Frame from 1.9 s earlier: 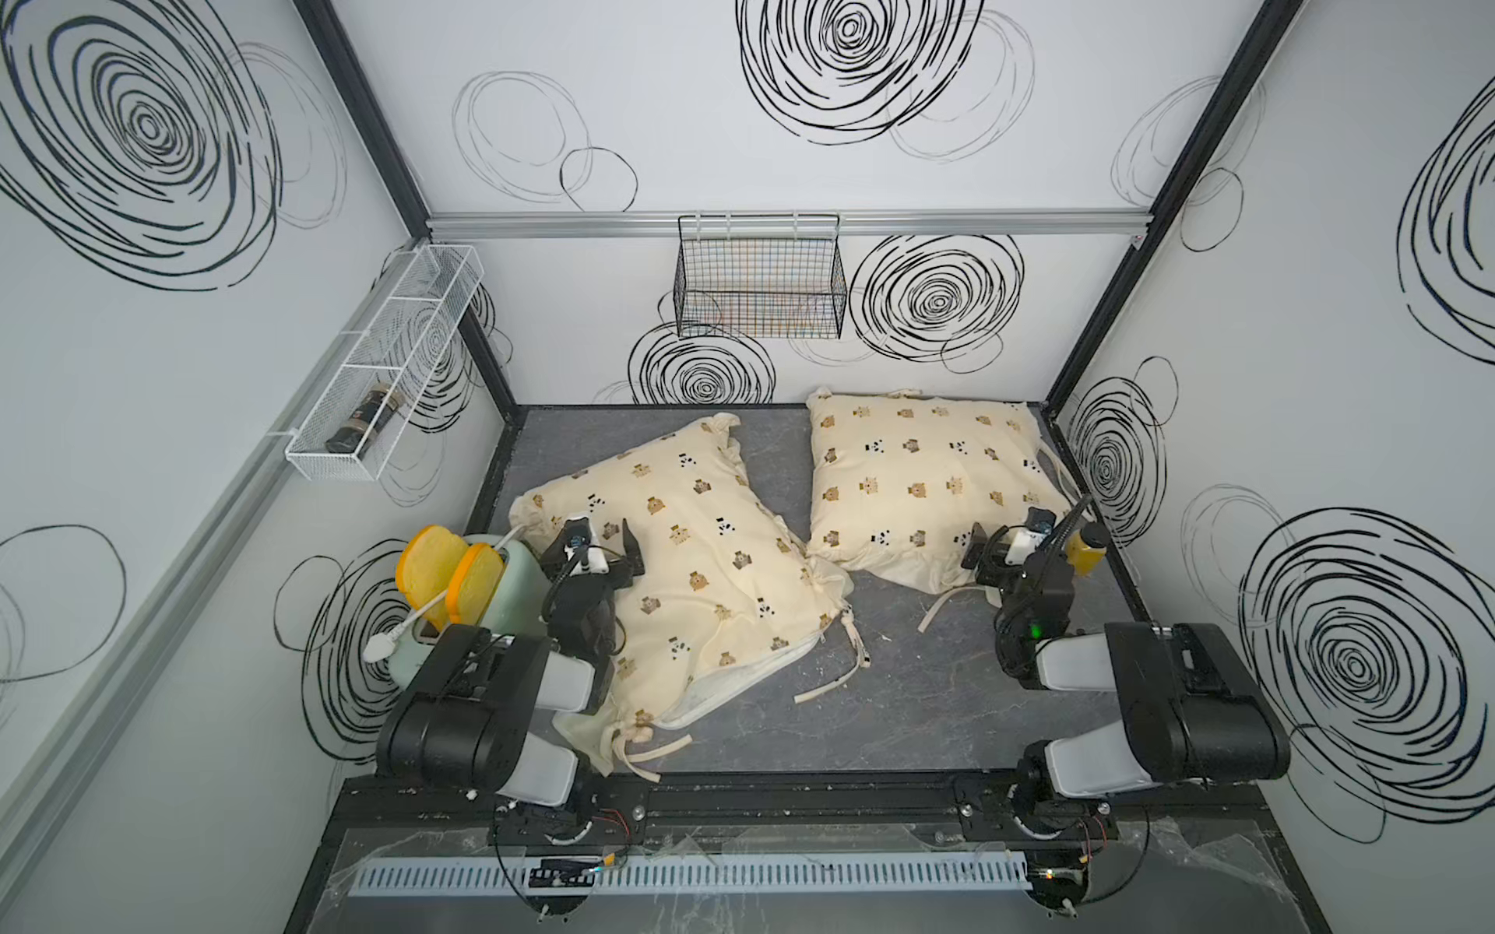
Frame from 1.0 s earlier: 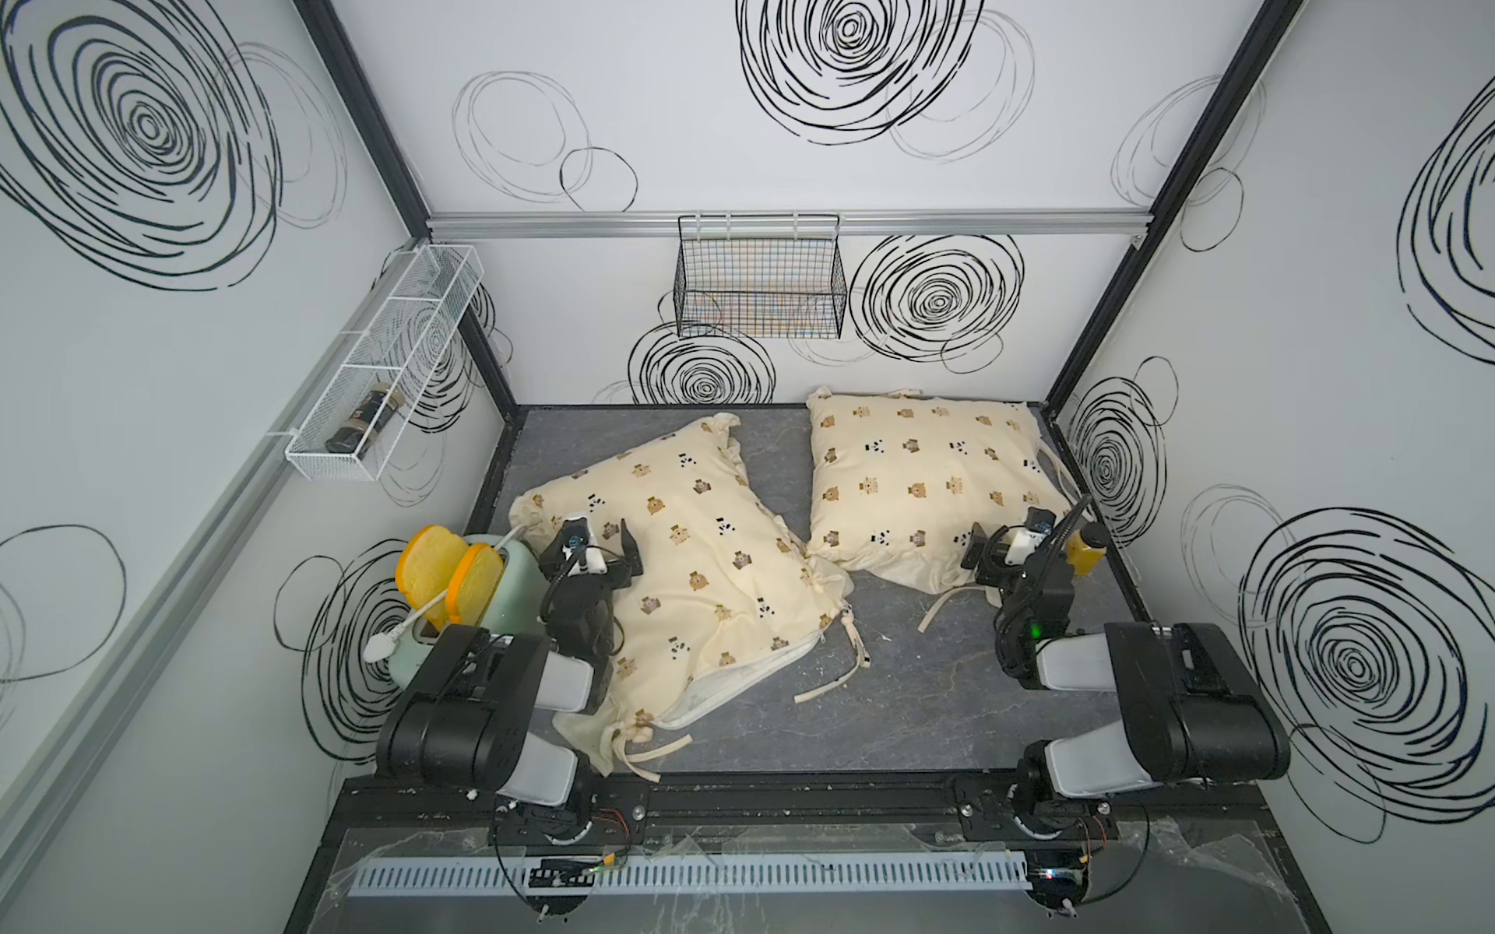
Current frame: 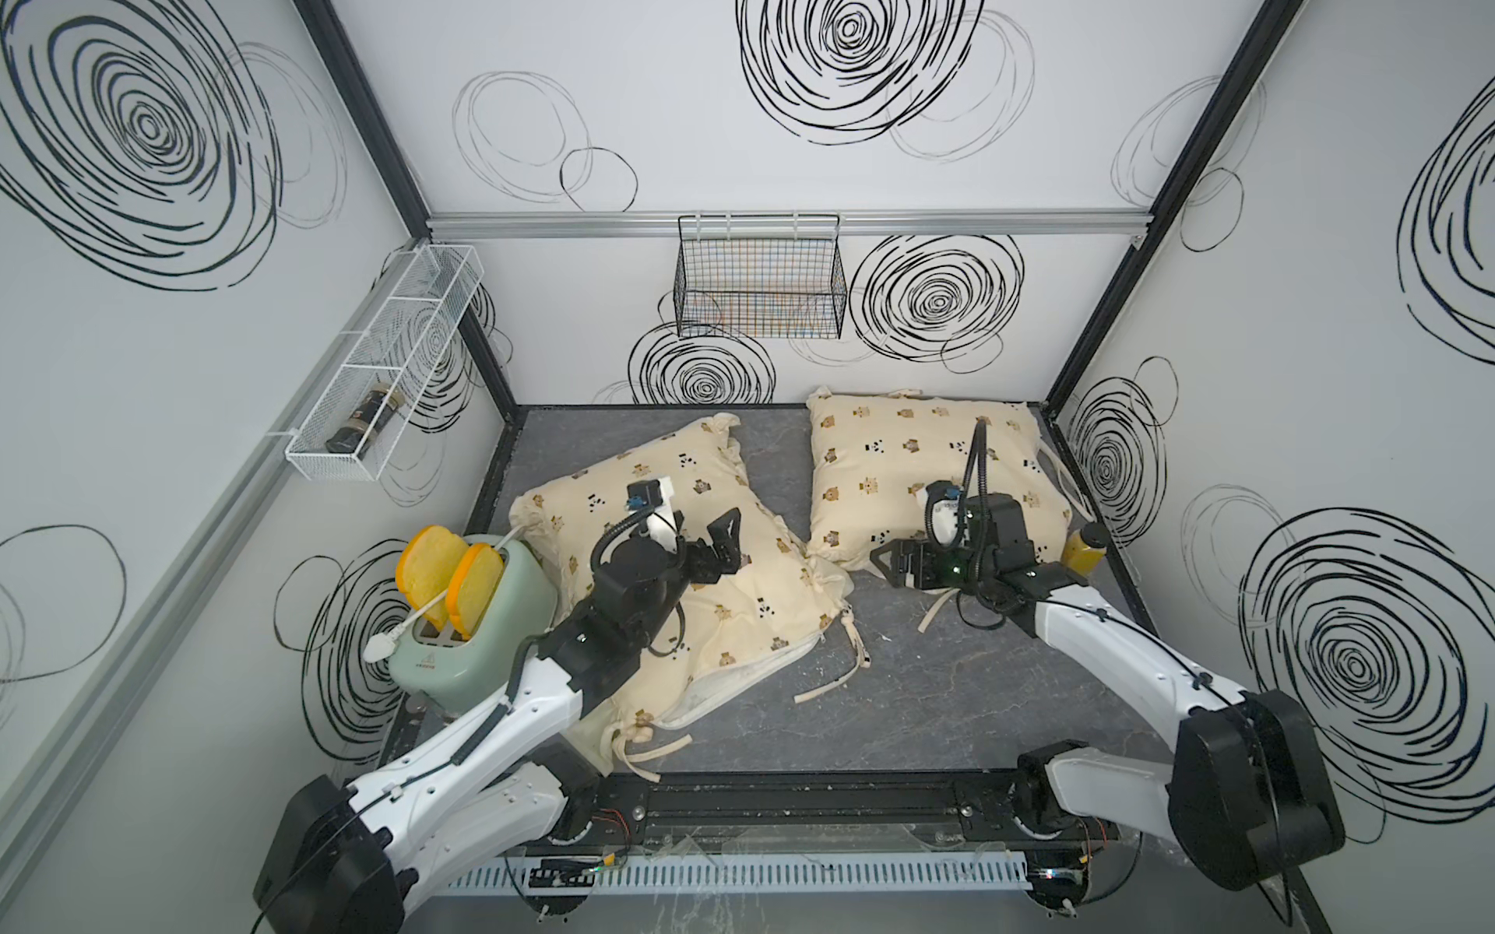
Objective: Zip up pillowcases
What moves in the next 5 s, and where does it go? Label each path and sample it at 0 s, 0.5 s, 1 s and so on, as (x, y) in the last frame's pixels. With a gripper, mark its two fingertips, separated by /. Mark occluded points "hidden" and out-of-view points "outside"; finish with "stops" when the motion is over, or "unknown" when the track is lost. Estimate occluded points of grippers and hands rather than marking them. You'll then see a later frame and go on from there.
robot's left gripper: (682, 514)/(738, 512) (756, 678)/(788, 671) (779, 689)/(806, 678) (804, 694)/(831, 680) (805, 670)/(824, 658) (809, 672)/(822, 662) (813, 661)/(822, 654) (813, 657)/(815, 656) (812, 662)/(813, 661) (791, 680)/(792, 680) (779, 687)/(780, 686)
robot's right gripper: (873, 554)/(917, 553) (829, 609)/(865, 613) (820, 611)/(836, 613) (828, 622)/(832, 622) (830, 638)/(833, 640) (831, 638)/(833, 639) (830, 638)/(832, 640) (829, 638)/(832, 640) (831, 637)/(833, 639) (845, 623)/(847, 626) (858, 594)/(861, 596)

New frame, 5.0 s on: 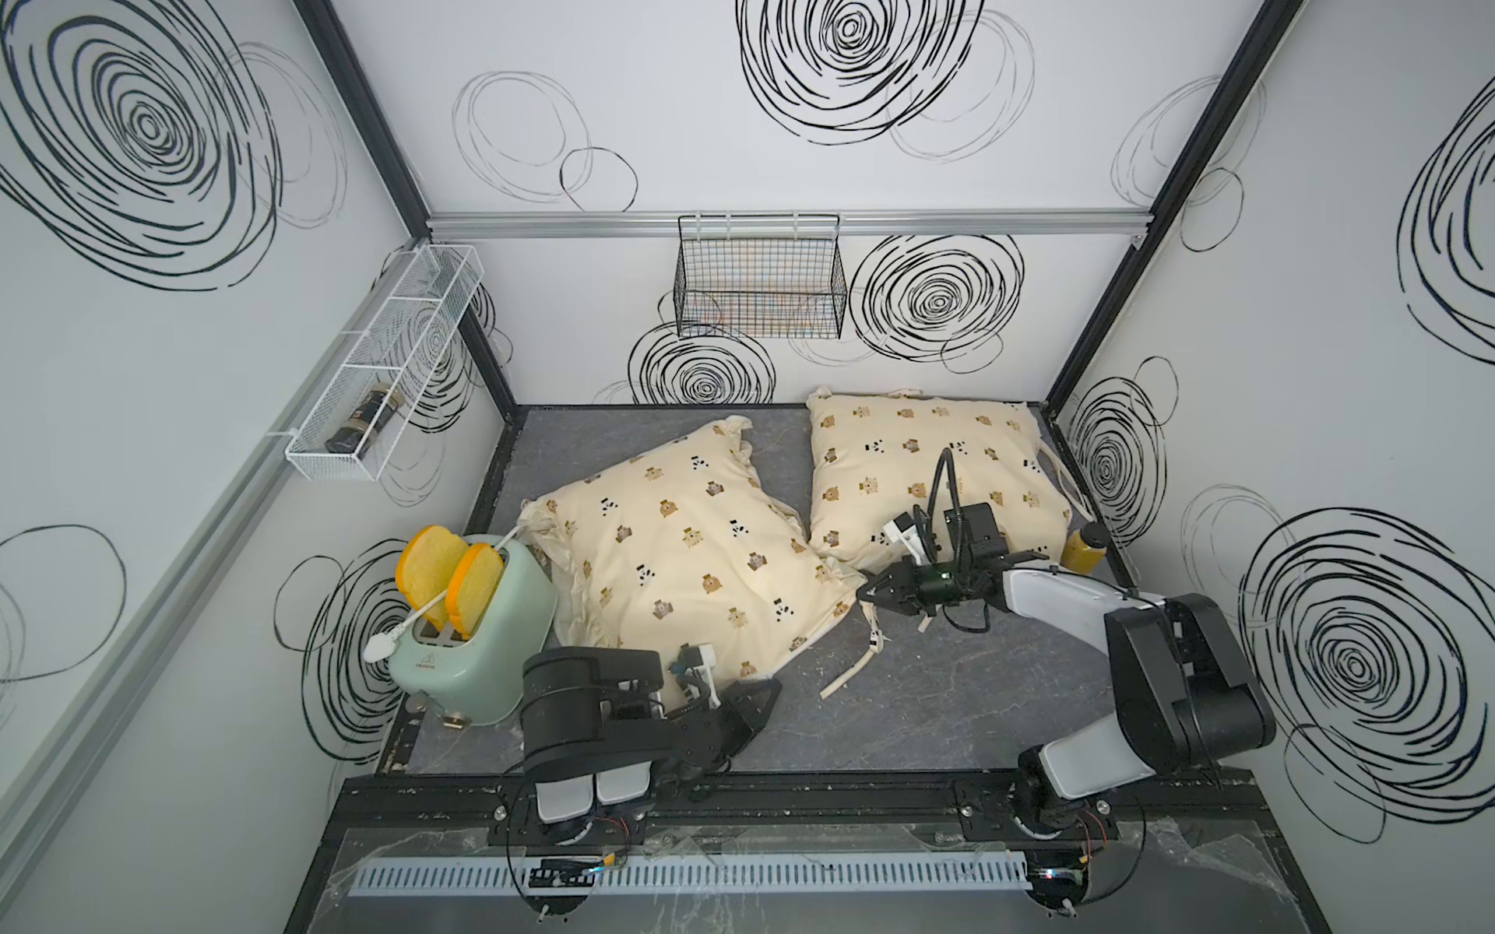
cream bear-print pillow: (684, 567) (691, 563) (698, 558) (706, 550) (705, 563) (700, 567) (693, 562) (686, 538) (698, 530) (698, 528) (678, 525)
cream bear-print pillow: (932, 486) (932, 486) (932, 486) (940, 480) (941, 479) (941, 479) (941, 479) (941, 479) (941, 479) (934, 480) (896, 484)
robot's left gripper: (779, 687)/(780, 686) (782, 680)/(782, 679) (753, 687)/(753, 686) (736, 706)/(737, 705) (700, 698)/(739, 678) (658, 639)/(708, 619) (651, 610)/(693, 594) (623, 561)/(664, 544) (660, 520)/(715, 509) (720, 569)/(777, 570) (719, 569)/(776, 570)
robot's right gripper: (858, 594)/(861, 596) (868, 571)/(871, 573) (878, 557)/(881, 559) (890, 527)/(893, 530) (854, 544)/(858, 546) (827, 592)/(866, 585) (834, 573)/(863, 569) (790, 612)/(817, 605) (848, 529)/(892, 523) (990, 490)/(1031, 511) (901, 512)/(936, 523)

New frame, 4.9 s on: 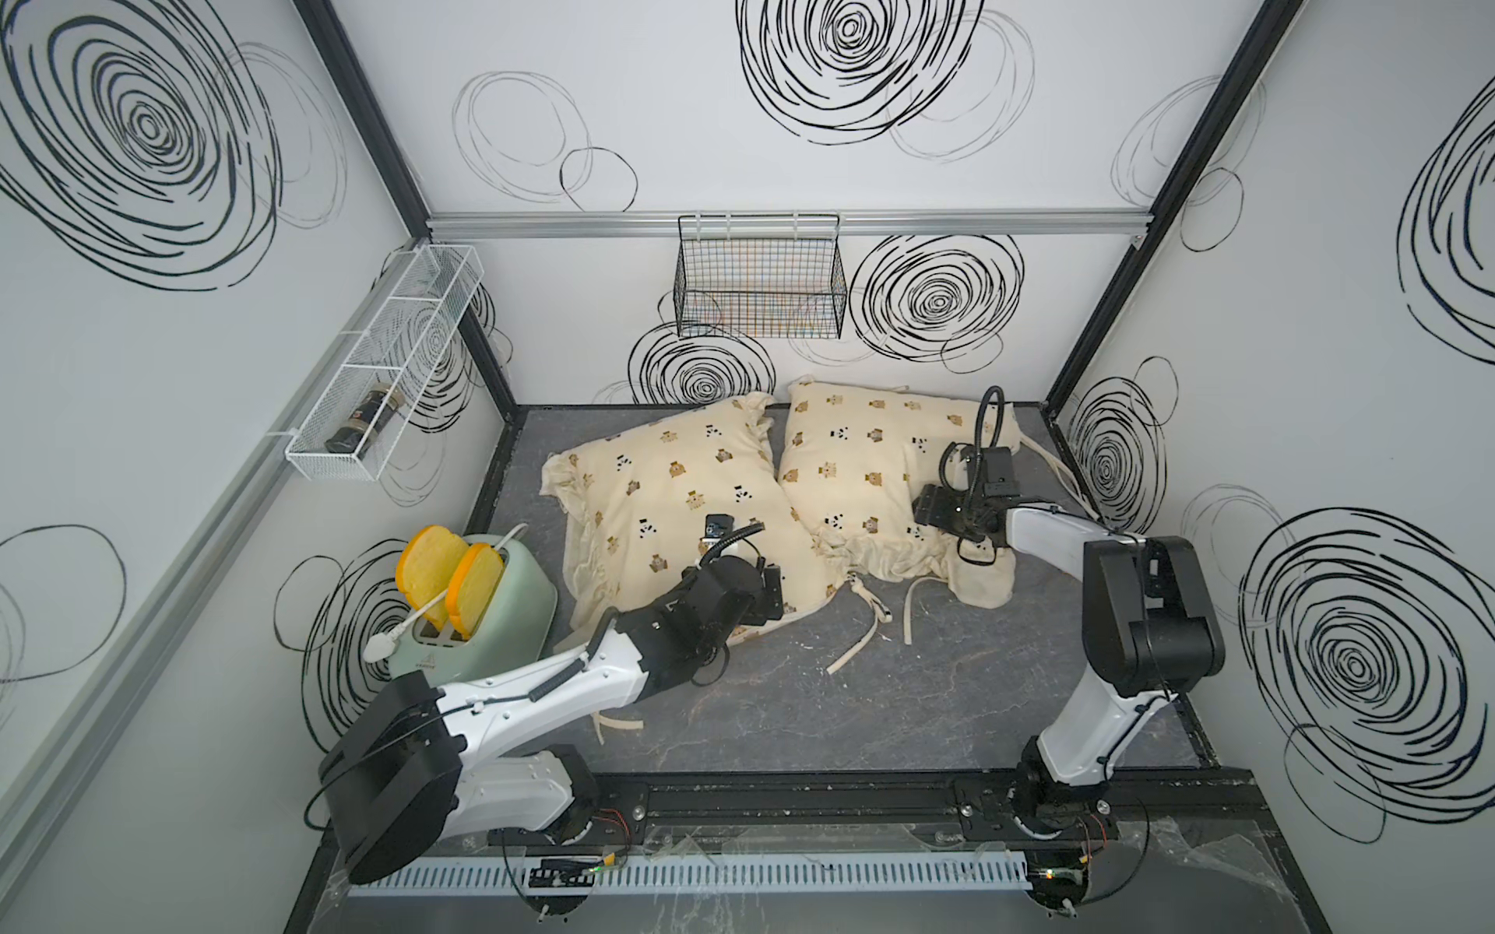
cream bear-print pillow: (682, 525) (648, 521) (626, 518) stops
cream bear-print pillow: (899, 481) (871, 503) (853, 518) stops
robot's left gripper: (722, 569)/(778, 571) (708, 577)/(764, 577) (751, 583)/(804, 586) (813, 625)/(861, 618) (854, 639)/(895, 623) (883, 644)/(897, 638) (866, 613)/(869, 611) (860, 603)/(862, 601) stops
robot's right gripper: (913, 506)/(948, 518) (839, 579)/(873, 584) (916, 530)/(959, 542) (931, 557)/(963, 571) (904, 577)/(933, 587) (936, 583)/(961, 596) (925, 608)/(944, 618) (906, 635)/(914, 638) (900, 616)/(909, 617) (893, 619)/(904, 621) (889, 620)/(896, 622)

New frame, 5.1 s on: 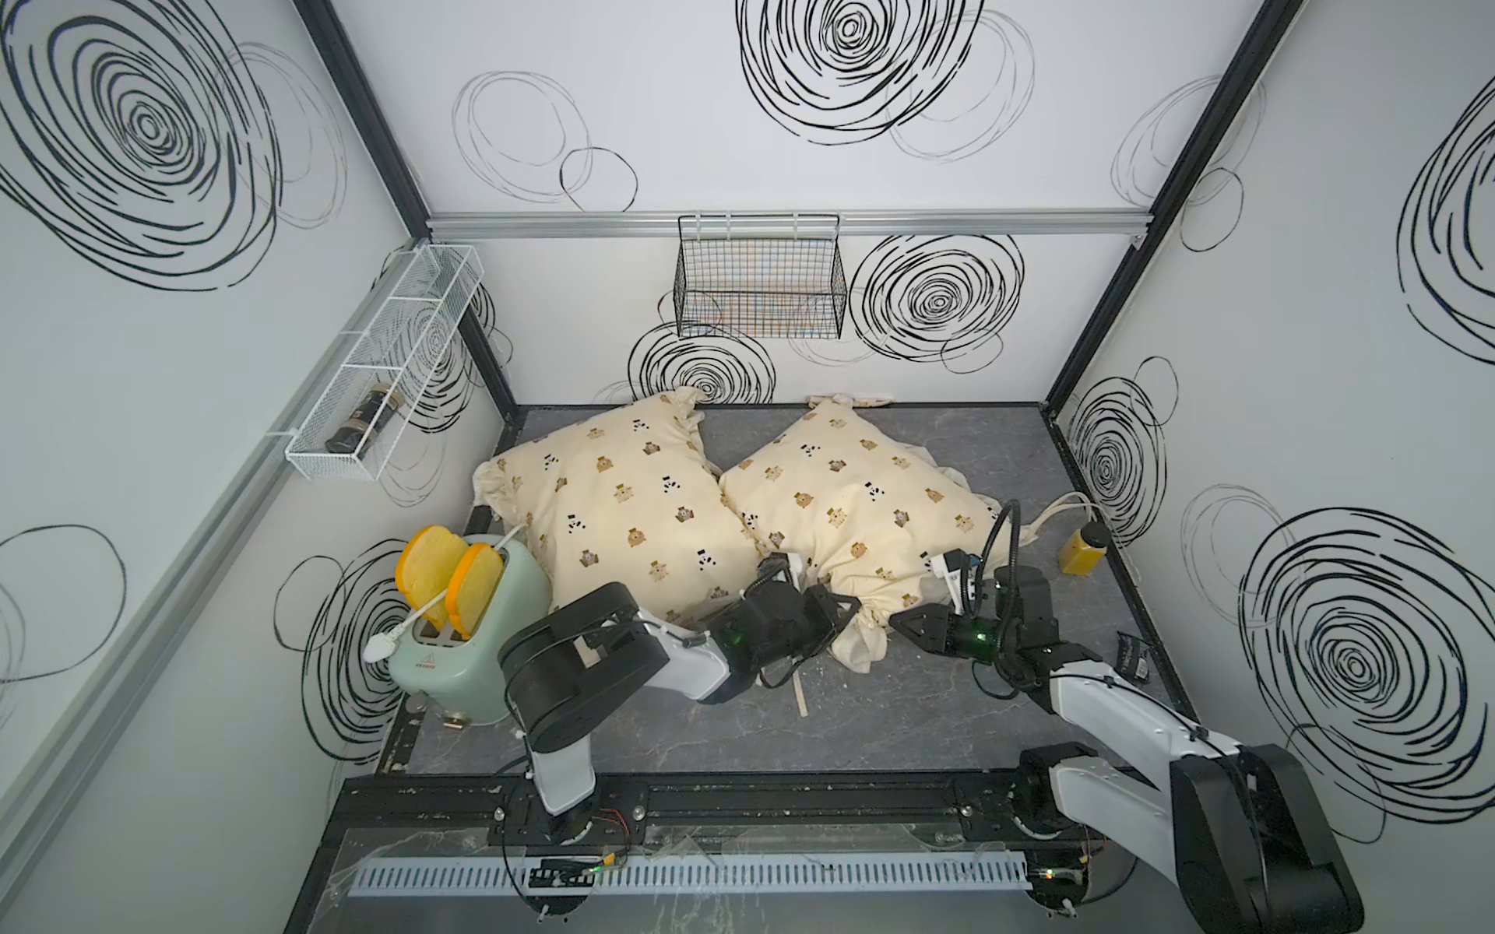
robot's left gripper: (858, 605)/(859, 603) (851, 604)/(852, 602) (837, 606)/(839, 604) (803, 611)/(838, 604) (823, 600)/(867, 628) (858, 610)/(871, 619) (845, 608)/(847, 609) (802, 598)/(805, 599) (764, 592)/(767, 592) (755, 594)/(758, 594) (751, 594)/(753, 594)
robot's right gripper: (889, 621)/(895, 622) (893, 625)/(894, 625) (896, 620)/(898, 620) (895, 617)/(897, 618) (894, 611)/(895, 612) (891, 614)/(892, 615) (893, 613)/(894, 613) (923, 602)/(924, 603) (963, 602)/(964, 603) (977, 599)/(978, 600) (981, 596)/(988, 602)

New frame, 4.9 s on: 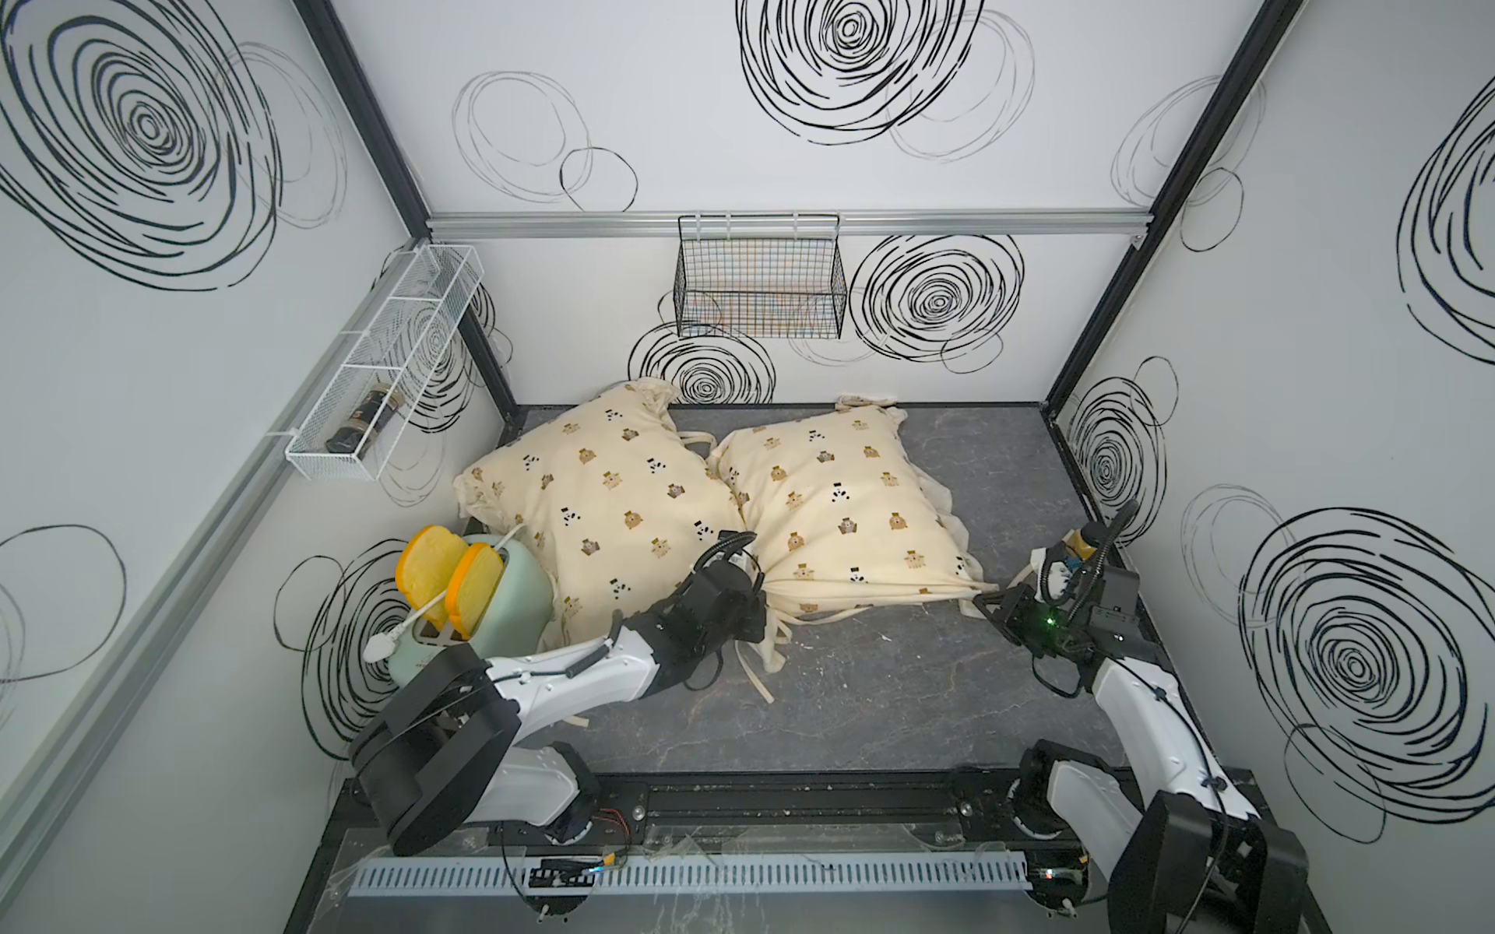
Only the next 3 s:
robot's left gripper: (756, 594)/(758, 595) (734, 594)/(762, 598) (628, 523)/(690, 517) (547, 549)/(607, 532) (551, 542)/(609, 527) (568, 535)/(627, 527) (568, 531)/(627, 524)
robot's right gripper: (977, 599)/(980, 602) (964, 578)/(981, 589) (970, 520)/(1024, 535) (977, 530)/(1033, 545) stops

